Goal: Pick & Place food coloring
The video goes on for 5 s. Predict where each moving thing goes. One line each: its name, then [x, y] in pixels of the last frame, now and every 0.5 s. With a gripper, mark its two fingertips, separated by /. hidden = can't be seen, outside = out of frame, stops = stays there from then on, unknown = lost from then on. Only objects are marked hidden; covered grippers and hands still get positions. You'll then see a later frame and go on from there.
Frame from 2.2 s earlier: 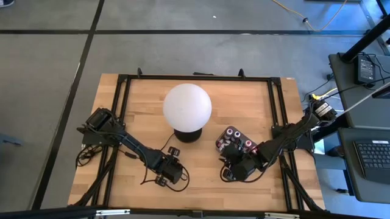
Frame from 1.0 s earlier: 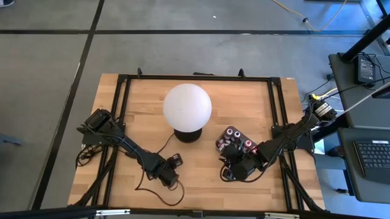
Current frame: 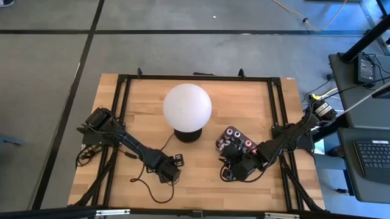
small dark food coloring bottle: hidden hidden hidden [223, 160] [226, 148] [226, 144] stops
robot's left gripper: [171, 164]/[169, 165] [178, 165]/[176, 167] [209, 172]/[209, 175] [225, 159]/[225, 162] [226, 144]/[226, 147] [226, 142]/[227, 145] [226, 143]/[227, 146] [226, 143]/[227, 148] [214, 168]/[212, 173] [186, 162]/[183, 169] [178, 157]/[175, 165]
robot's right gripper: [219, 159]/[220, 155] [217, 166]/[218, 162] [221, 177]/[221, 173] [230, 181]/[230, 176] stops

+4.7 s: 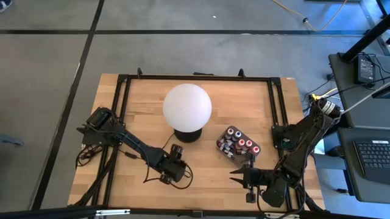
small dark food coloring bottle: hidden hidden hidden hidden [213, 172] [221, 166] [226, 148] [225, 143] stops
robot's left gripper: [181, 160]/[178, 169] [177, 155]/[173, 162] [174, 156]/[171, 162] [172, 160]/[171, 162] [205, 174]/[204, 177] [223, 166]/[222, 169] [230, 148]/[230, 150] [229, 142]/[229, 145] [229, 141]/[230, 147] [210, 161]/[209, 167] [193, 161]/[193, 167]
robot's right gripper: [230, 178]/[230, 173] [230, 178]/[230, 173] [229, 179]/[229, 174] [228, 180]/[229, 175] [228, 179]/[228, 175] [233, 197]/[231, 193] [236, 195]/[234, 190] [236, 195]/[234, 190] [237, 195]/[235, 190] [233, 177]/[233, 173] [230, 164]/[231, 160]

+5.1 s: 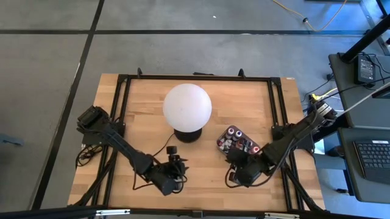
robot's left gripper: [189, 160]/[189, 166] [185, 162]/[186, 168] [185, 162]/[186, 168] [185, 162]/[186, 168] [185, 162]/[186, 168] [183, 160]/[183, 166] [185, 164]/[185, 171] [173, 149]/[175, 156] [156, 139]/[155, 145] [150, 128]/[147, 133] [153, 121]/[151, 126]
robot's right gripper: [226, 161]/[227, 157] [230, 152]/[232, 149] [234, 153]/[236, 151] [236, 148]/[238, 145] [242, 146]/[245, 143] [227, 146]/[229, 142] [228, 149]/[229, 146] [245, 133]/[247, 130] [253, 134]/[253, 130] [261, 130]/[260, 126] [256, 133]/[256, 129]

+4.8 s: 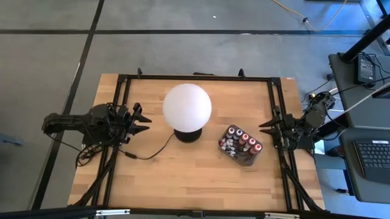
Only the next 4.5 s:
robot's right gripper: [259, 130]/[258, 126] [253, 135]/[252, 131] [248, 135]/[248, 131] [245, 132]/[244, 128] [243, 128]/[243, 124] stops

